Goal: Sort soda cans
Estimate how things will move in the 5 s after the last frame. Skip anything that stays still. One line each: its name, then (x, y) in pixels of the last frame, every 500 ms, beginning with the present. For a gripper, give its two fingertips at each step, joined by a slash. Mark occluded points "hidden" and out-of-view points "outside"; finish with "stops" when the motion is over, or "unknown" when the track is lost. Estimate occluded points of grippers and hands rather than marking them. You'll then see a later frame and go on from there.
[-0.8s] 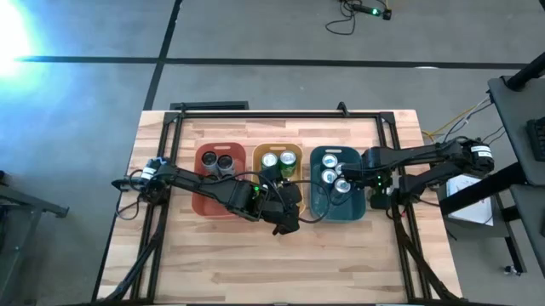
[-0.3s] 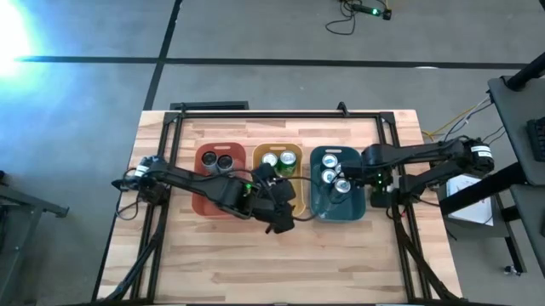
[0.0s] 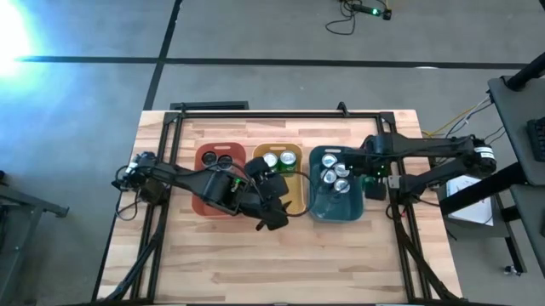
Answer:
green soda can: hidden (354, 152) (335, 133) (310, 154) (293, 178) (288, 182) stops
left gripper: (270, 199)/(267, 180) (267, 199)/(264, 180) (258, 197)/(255, 178) (245, 194)/(243, 176) (236, 194)/(235, 175) (233, 195)/(232, 176) (232, 195)/(231, 177) (232, 196)/(231, 176) (235, 199)/(233, 172) (257, 189)/(258, 162) (264, 177)/(264, 149)
right gripper: (338, 153)/(341, 166) (346, 141)/(347, 156) (330, 124)/(330, 140) (303, 146)/(305, 162) (285, 170)/(289, 185) (281, 173)/(285, 188) (281, 173)/(283, 189) (286, 167)/(288, 183) (301, 152)/(301, 168) (316, 154)/(317, 163) (338, 152)/(338, 155)

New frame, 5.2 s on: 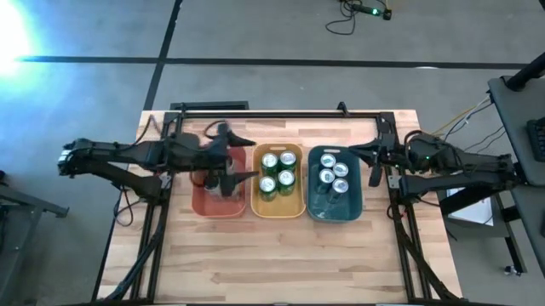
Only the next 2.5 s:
left gripper: (259, 173)/(256, 144) (230, 171)/(228, 143) (211, 178)/(214, 152) (212, 186)/(215, 162) (216, 191)/(219, 166) (218, 193)/(220, 168)
right gripper: (347, 147)/(347, 150) (349, 140)/(349, 143) (361, 162)/(361, 165) (346, 180)/(346, 183) (342, 182)/(342, 184) (341, 182)/(341, 184)

